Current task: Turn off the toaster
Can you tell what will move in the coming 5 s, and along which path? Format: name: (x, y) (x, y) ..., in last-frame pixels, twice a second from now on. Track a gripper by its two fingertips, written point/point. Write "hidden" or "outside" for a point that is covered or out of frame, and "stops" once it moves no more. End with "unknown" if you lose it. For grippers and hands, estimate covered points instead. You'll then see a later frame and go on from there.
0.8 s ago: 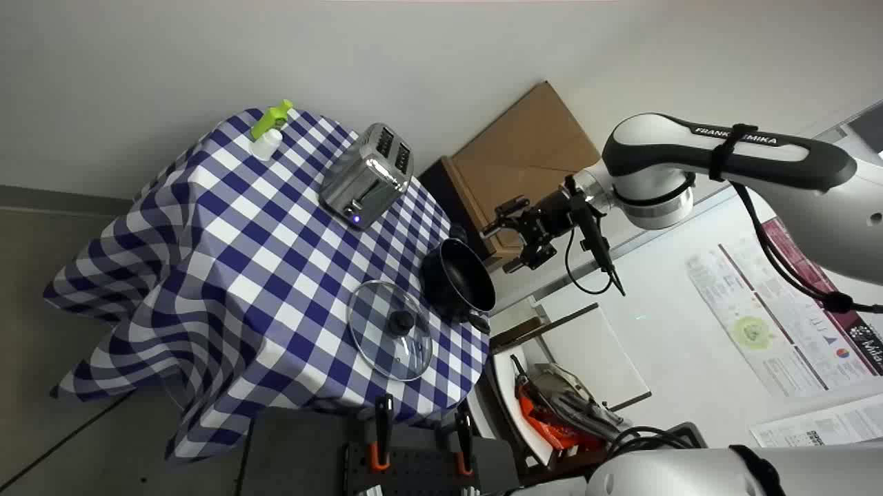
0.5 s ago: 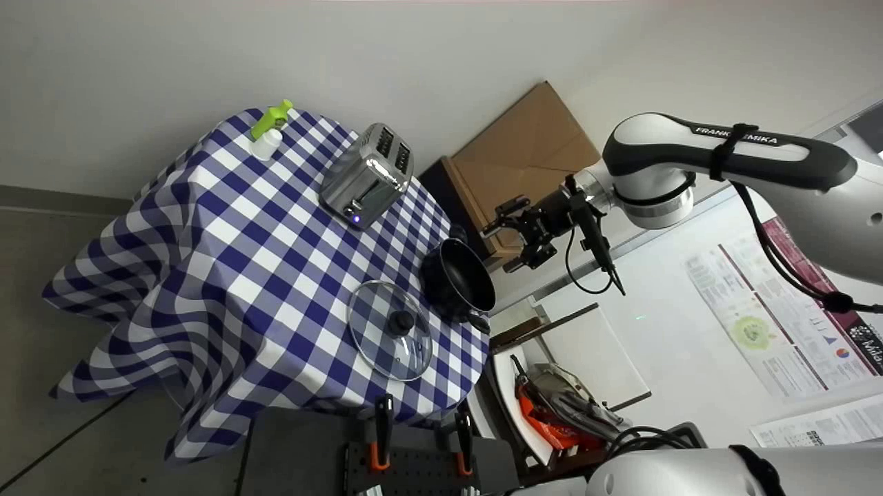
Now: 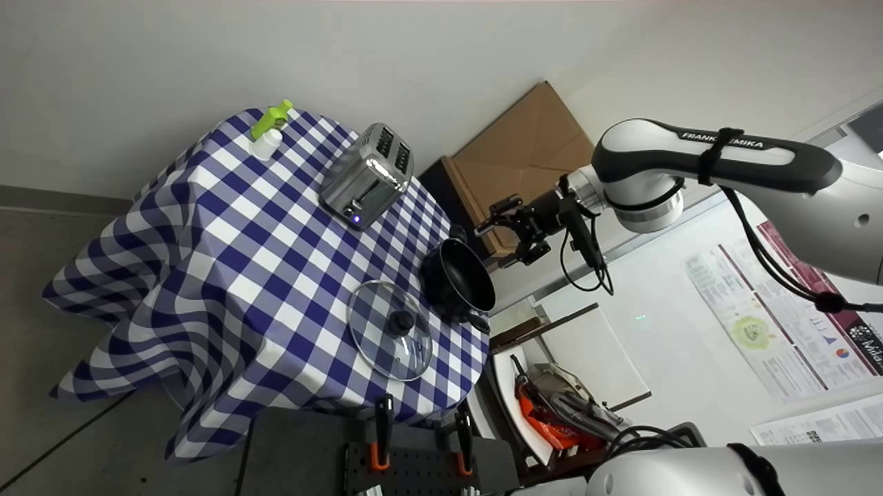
gripper: (499, 265)/(477, 236) (465, 252)/(440, 229) (430, 247)/(404, 227) (402, 242)/(376, 223) (385, 241)/(358, 223) (378, 239)/(352, 222) (381, 241)/(355, 224) (382, 240)/(355, 223) (383, 237)/(356, 222) (381, 241)/(354, 226) (382, 260)/(355, 246)

